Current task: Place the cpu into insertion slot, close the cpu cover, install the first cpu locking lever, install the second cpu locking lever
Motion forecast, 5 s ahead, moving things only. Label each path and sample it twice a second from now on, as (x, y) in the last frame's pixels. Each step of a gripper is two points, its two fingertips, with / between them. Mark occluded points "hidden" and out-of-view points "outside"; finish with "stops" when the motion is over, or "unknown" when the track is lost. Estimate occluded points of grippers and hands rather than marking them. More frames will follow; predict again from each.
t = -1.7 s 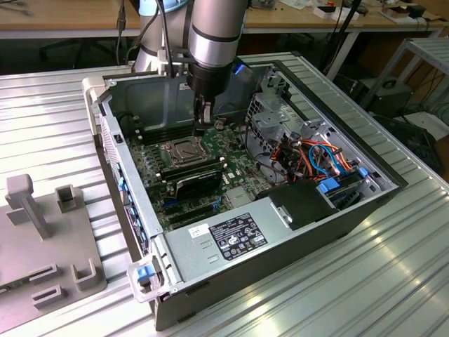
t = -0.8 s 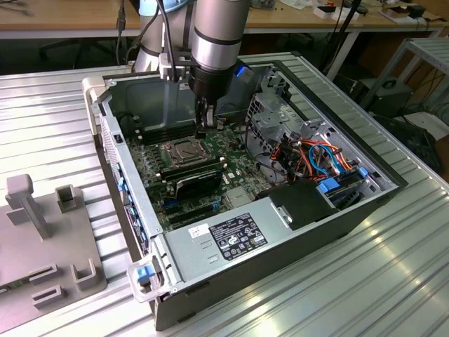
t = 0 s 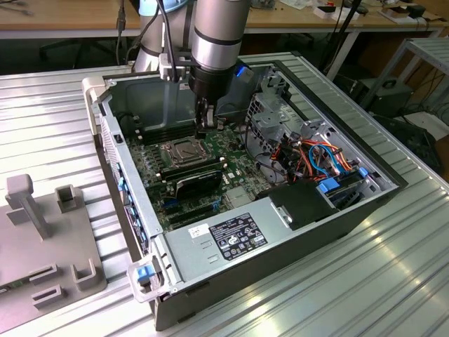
gripper: (201, 135)/(201, 135) (201, 135)/(201, 135) (201, 135)/(201, 135) (201, 139)/(201, 139) (201, 143)/(201, 143) (202, 145)/(202, 145) (202, 148)/(202, 148) stops

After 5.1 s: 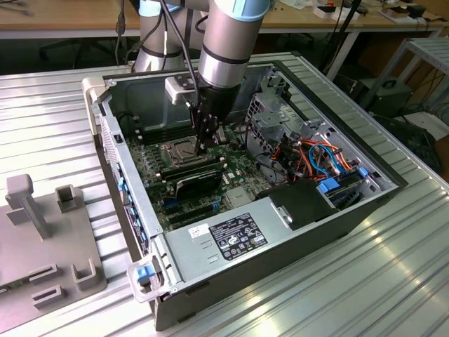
gripper: (201, 150)/(201, 150) (200, 151)/(200, 152) (198, 149)/(198, 149) (199, 150)/(199, 151) (198, 151)/(198, 152) (196, 153)/(196, 153) (193, 154)/(193, 155) (184, 159)/(184, 159) stops

